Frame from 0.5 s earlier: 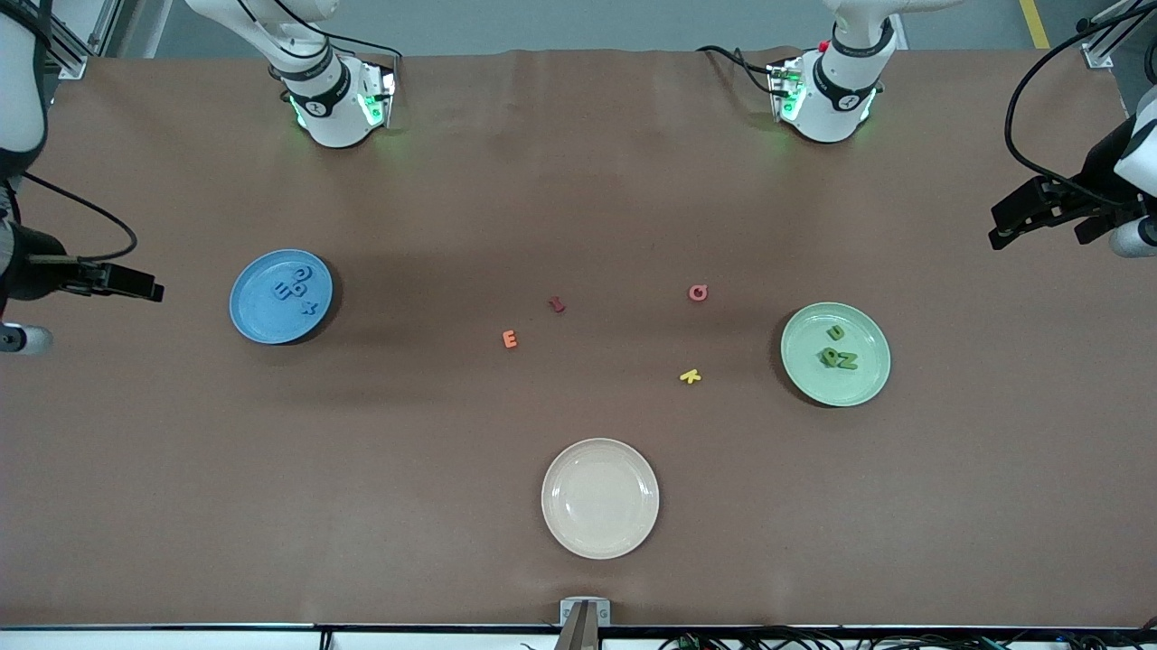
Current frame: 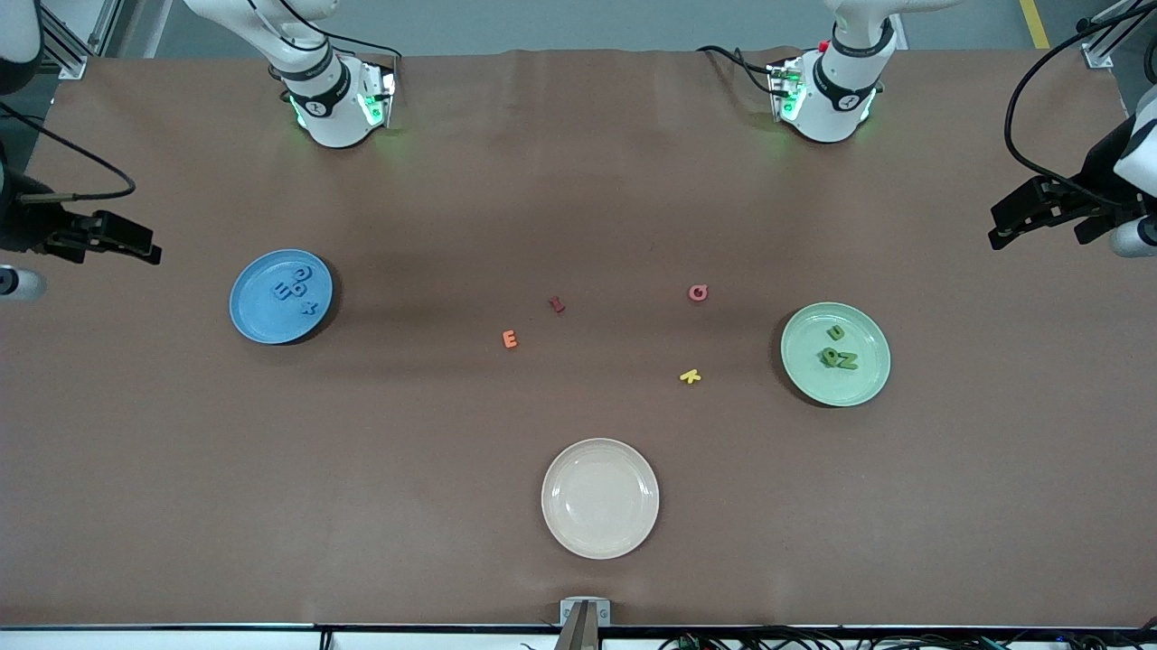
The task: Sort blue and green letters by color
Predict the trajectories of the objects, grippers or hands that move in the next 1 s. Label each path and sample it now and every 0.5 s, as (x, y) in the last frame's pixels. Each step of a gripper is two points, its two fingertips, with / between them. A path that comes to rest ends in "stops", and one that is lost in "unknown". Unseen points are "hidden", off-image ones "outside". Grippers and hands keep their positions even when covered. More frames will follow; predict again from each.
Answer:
robot's right gripper: (89, 256)/(158, 257) (88, 232)/(159, 232) (87, 218)/(156, 219)

